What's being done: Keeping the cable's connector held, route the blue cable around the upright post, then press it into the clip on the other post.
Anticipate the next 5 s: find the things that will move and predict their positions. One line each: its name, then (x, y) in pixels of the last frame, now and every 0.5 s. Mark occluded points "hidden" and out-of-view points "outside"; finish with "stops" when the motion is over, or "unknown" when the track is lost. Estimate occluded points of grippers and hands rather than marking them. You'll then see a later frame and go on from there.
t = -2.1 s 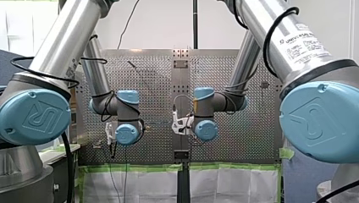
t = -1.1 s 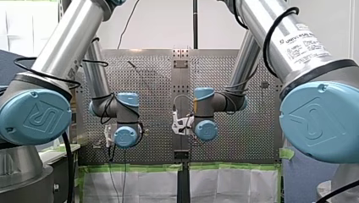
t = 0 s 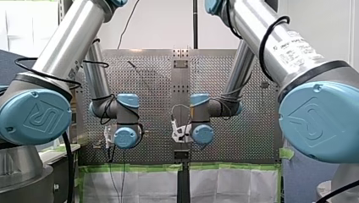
blue cable: (133, 145) (133, 145) (132, 142) (131, 133) (130, 124) (126, 117) (121, 111) (116, 106) (112, 105) (109, 104) (112, 110)
robot's left gripper: (140, 128) (140, 130) (139, 123) (140, 105) (139, 87) (134, 68) (126, 54) (120, 52) (115, 50) (114, 55) (118, 65)
robot's right gripper: (193, 128) (193, 141) (187, 122) (182, 104) (177, 82) (175, 70) (172, 60) (170, 51) (169, 51) (168, 55) (168, 62)

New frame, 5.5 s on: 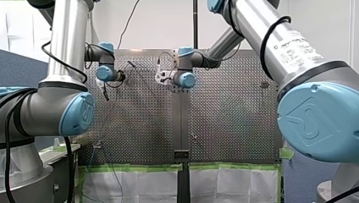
blue cable: (117, 119) (122, 120) (128, 121) (133, 122) (135, 122) (136, 121) (137, 121) (138, 121) (138, 120) stops
robot's left gripper: (124, 75) (123, 76) (127, 83) (127, 84) (126, 84) (125, 84) (125, 84) (124, 84) (123, 85) (120, 86) (118, 88)
robot's right gripper: (167, 75) (166, 91) (167, 109) (171, 128) (174, 145) (179, 164) (192, 189) (198, 184) (206, 168) (209, 163) (213, 166)

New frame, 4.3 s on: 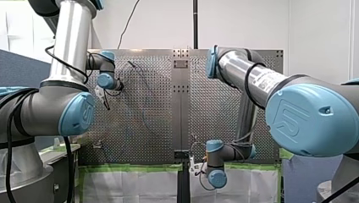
robot's left gripper: (122, 85) (119, 87) (116, 91) (118, 96) (120, 88) (123, 90) (121, 86) (119, 87) (117, 83) (119, 76) (120, 67)
robot's right gripper: (208, 162) (212, 164) (216, 171) (221, 171) (221, 171) (221, 171) (220, 170) (218, 168) stops

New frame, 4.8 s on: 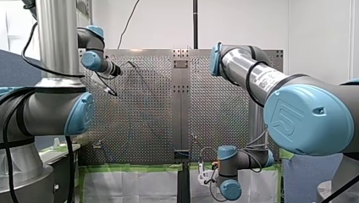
robot's left gripper: (119, 71) (124, 59) (121, 45) (120, 44) (121, 47) (126, 54) (127, 59) (126, 56) (126, 56) stops

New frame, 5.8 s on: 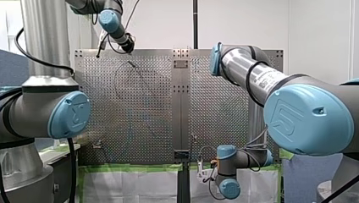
robot's left gripper: (133, 48) (139, 56) (149, 66) (149, 78) (144, 79) (144, 82) (144, 85) (143, 89) (144, 93) (144, 98) (144, 105)

